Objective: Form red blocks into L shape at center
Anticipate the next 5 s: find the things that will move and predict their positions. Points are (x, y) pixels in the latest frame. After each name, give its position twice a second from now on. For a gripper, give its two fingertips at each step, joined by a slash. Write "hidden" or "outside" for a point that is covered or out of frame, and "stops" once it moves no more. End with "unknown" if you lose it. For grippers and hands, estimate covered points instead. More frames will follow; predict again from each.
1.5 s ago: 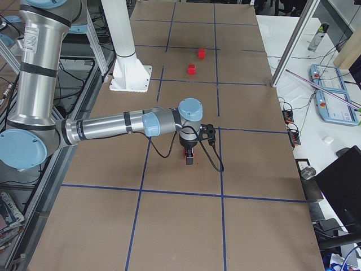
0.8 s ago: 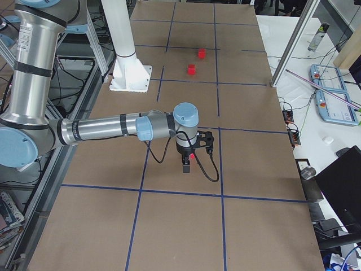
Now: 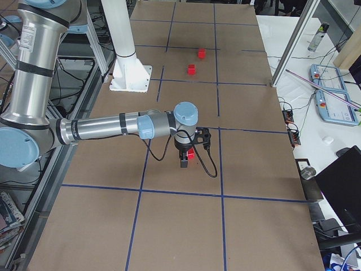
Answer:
red block: (189, 153) (189, 153) (189, 153) (189, 153) (189, 153) (189, 153) (190, 148) (193, 141) (194, 126) (193, 99) (191, 81)
robot's right gripper: (182, 148)/(183, 165) (184, 144)/(186, 161) (183, 142)/(187, 159) (183, 141)/(186, 157) (187, 141)/(191, 156) (187, 141)/(190, 154) (186, 146)/(190, 158) (187, 148)/(189, 156) (194, 117)/(197, 125) (193, 88)/(194, 95) (190, 76)/(190, 82)

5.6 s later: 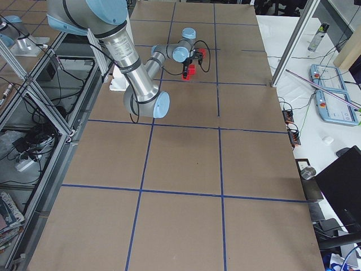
robot's left gripper: outside/(200, 1) outside/(200, 1) outside/(200, 1) outside/(200, 1) outside/(200, 1) outside/(200, 0) outside/(200, 0) (204, 0)/(202, 3) (204, 16)/(204, 19) (195, 40)/(195, 45) (189, 55)/(189, 62)
robot's right gripper: (185, 72)/(185, 78) (183, 73)/(183, 79) (183, 74)/(183, 79) (183, 75)/(183, 80) (183, 75)/(183, 80) (183, 76)/(183, 81) (184, 72)/(183, 80) (187, 59)/(186, 69) (191, 61)/(189, 72) (193, 69)/(189, 80) (191, 74)/(187, 85)

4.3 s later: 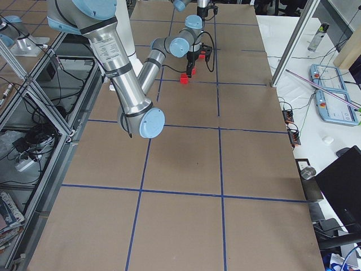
red block: (191, 69) (191, 69) (191, 69) (191, 69) (191, 69) (192, 70) (194, 73) (195, 75) (193, 77) stops
robot's left gripper: (200, 31)/(200, 35) (190, 52)/(190, 58) (189, 58)/(189, 64) (189, 61)/(190, 68) (190, 63)/(191, 70) (190, 66)/(191, 70) (194, 68)/(194, 73) (194, 72)/(195, 76) (192, 74)/(192, 79) stops
robot's right gripper: (193, 66)/(189, 77) (192, 72)/(188, 83) (190, 74)/(186, 85) (190, 75)/(186, 86) (189, 75)/(185, 86) (189, 75)/(185, 86) (189, 74)/(185, 85) (190, 74)/(186, 85) (193, 78)/(188, 89) stops

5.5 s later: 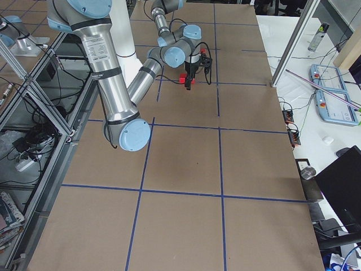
robot's left gripper: (190, 76)/(190, 80) (190, 73)/(190, 81) (196, 62)/(196, 69) (204, 47)/(202, 55) (205, 44)/(203, 51) (204, 46)/(202, 53) (202, 47)/(201, 54) (201, 49)/(199, 55) (200, 51)/(199, 55) (202, 53)/(203, 57) (196, 56)/(201, 60)

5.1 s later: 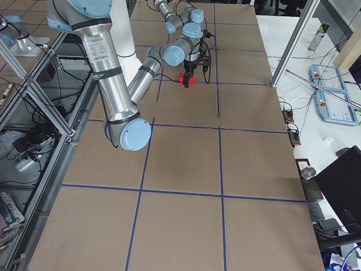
robot's left gripper: (193, 58)/(198, 61) (187, 62)/(193, 64) (185, 66)/(192, 66) (185, 69)/(193, 69) (185, 71)/(192, 71) (185, 72)/(192, 72) stops

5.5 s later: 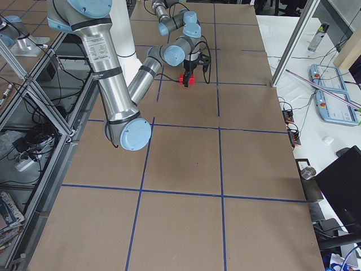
robot's left gripper: (184, 63)/(196, 64) (185, 47)/(196, 49) (189, 31)/(197, 35) (194, 14)/(199, 19) outside/(202, 2) outside outside outside stops
robot's right gripper: (191, 75)/(186, 86) (195, 77)/(191, 88) (200, 86)/(196, 99) (202, 105)/(201, 119) (199, 126)/(198, 142) (190, 145)/(189, 163) (182, 154)/(181, 173) (183, 156)/(183, 175) (182, 159)/(182, 178) (183, 161)/(182, 180) (185, 161)/(185, 180)

